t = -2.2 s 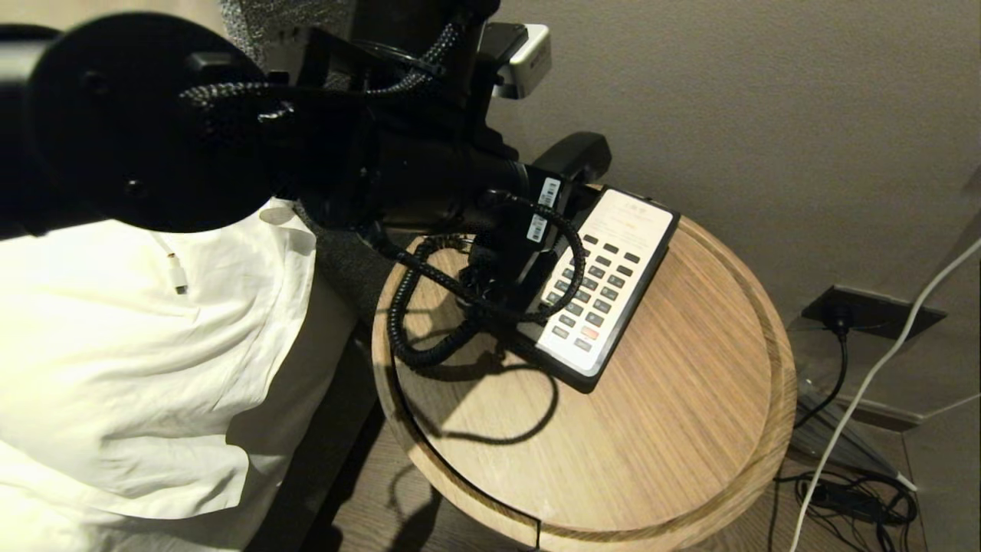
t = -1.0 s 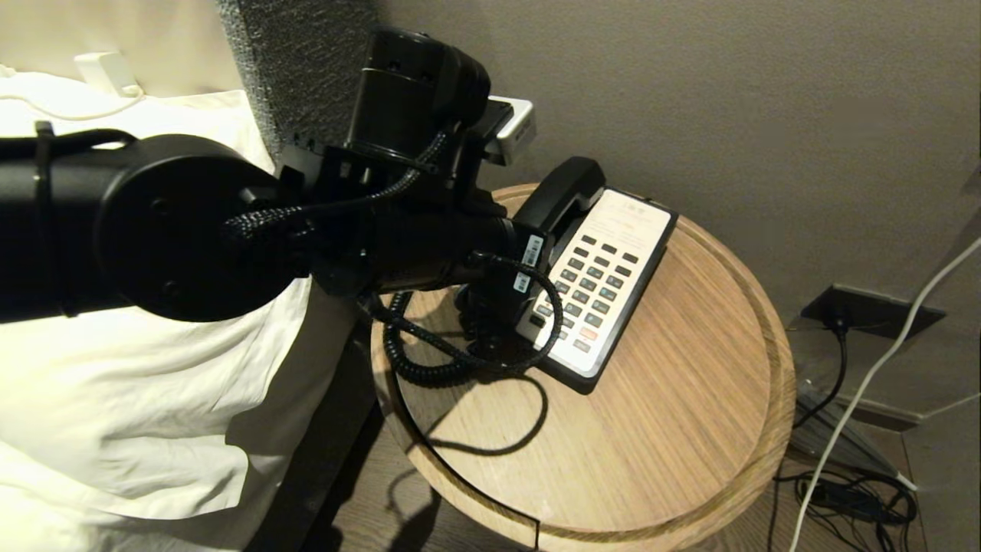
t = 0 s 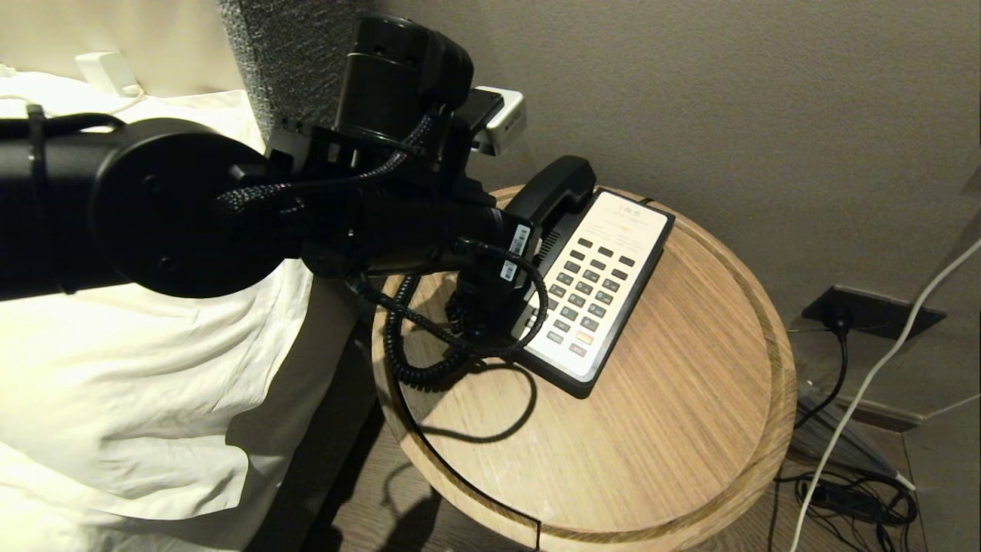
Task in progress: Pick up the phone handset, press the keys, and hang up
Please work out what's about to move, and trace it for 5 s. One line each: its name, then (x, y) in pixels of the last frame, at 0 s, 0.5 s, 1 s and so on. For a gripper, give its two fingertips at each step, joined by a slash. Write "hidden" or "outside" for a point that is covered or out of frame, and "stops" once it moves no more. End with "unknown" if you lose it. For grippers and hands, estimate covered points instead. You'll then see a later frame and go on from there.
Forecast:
robot's left gripper: (501, 228)/(534, 242) (505, 243)/(538, 258) (498, 249)/(545, 271) (481, 233)/(552, 261) (467, 234)/(495, 244) (446, 228)/(449, 230) (333, 183)/(337, 183) (256, 138)/(259, 137) (244, 134)/(248, 133) (242, 142)/(246, 141) (238, 143)/(242, 142)
robot's right gripper: outside outside outside outside outside outside (715, 338)/(717, 338) (614, 344)/(616, 343) (589, 342)/(591, 341) (578, 342)/(580, 341) (578, 338)/(581, 337)

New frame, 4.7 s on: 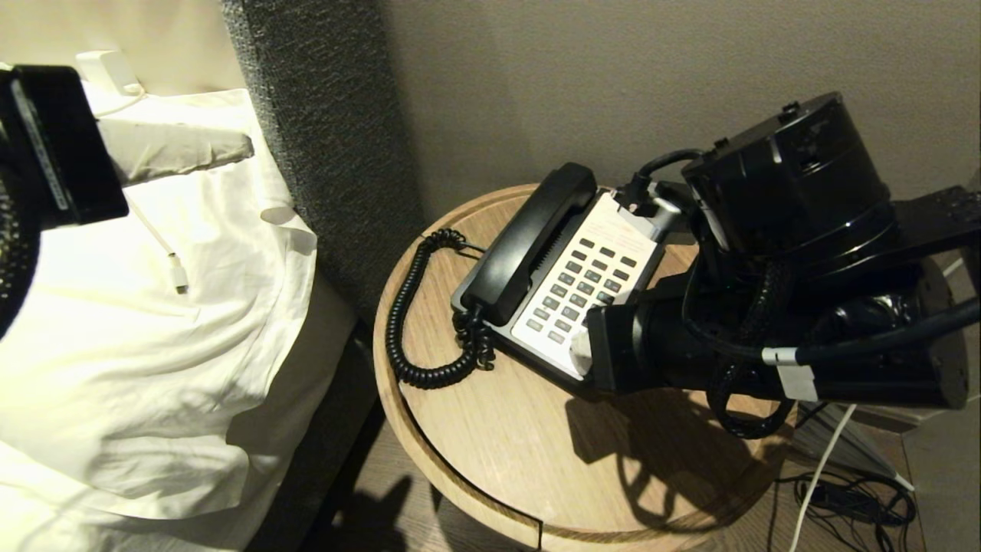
robot's left gripper: (240, 143)/(244, 143) (238, 144)/(242, 144) (234, 163)/(238, 162) (230, 164)/(234, 163) (195, 183)/(199, 182) outside outside outside outside outside outside
robot's right gripper: (577, 342)/(579, 342) (583, 339)/(585, 338) (590, 343)/(592, 343) (593, 329)/(595, 328) (639, 303)/(641, 303) (786, 318)/(788, 317) outside outside outside outside outside

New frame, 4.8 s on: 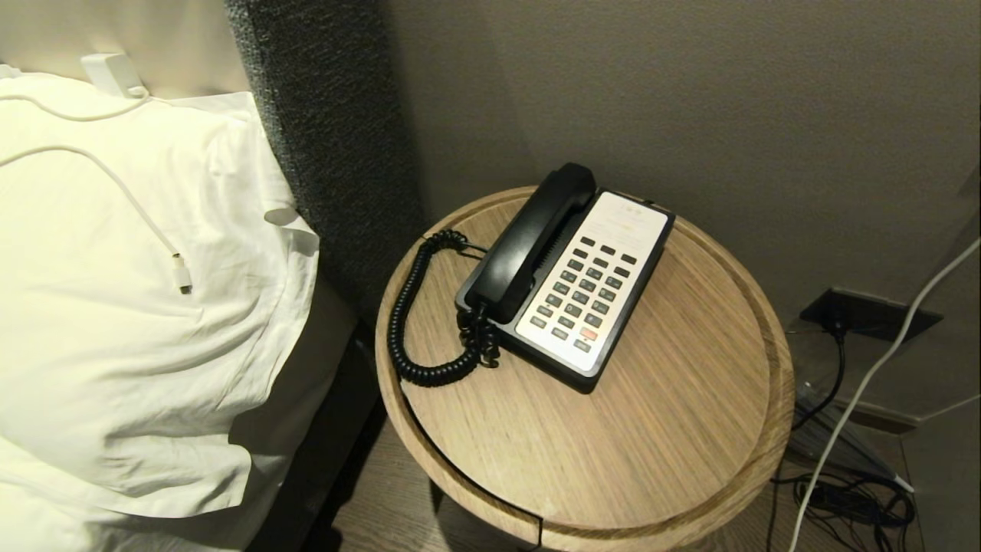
black phone handset: (532, 241) (532, 241) (532, 241) (532, 241) (532, 241) (532, 241) (532, 241) (529, 248) (526, 257) (523, 266) (520, 283)

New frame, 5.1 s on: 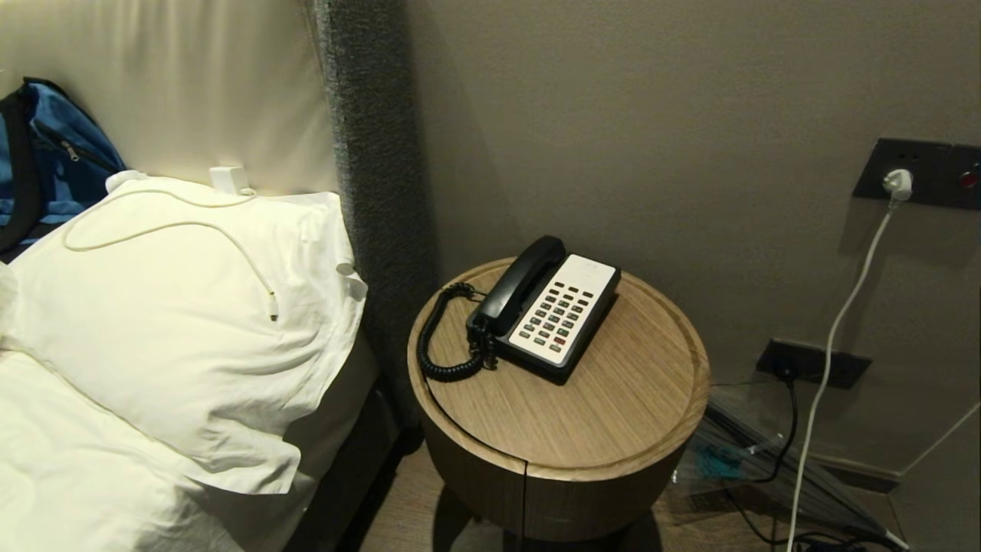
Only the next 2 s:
black phone handset: (520, 285) (518, 297) (517, 307) stops

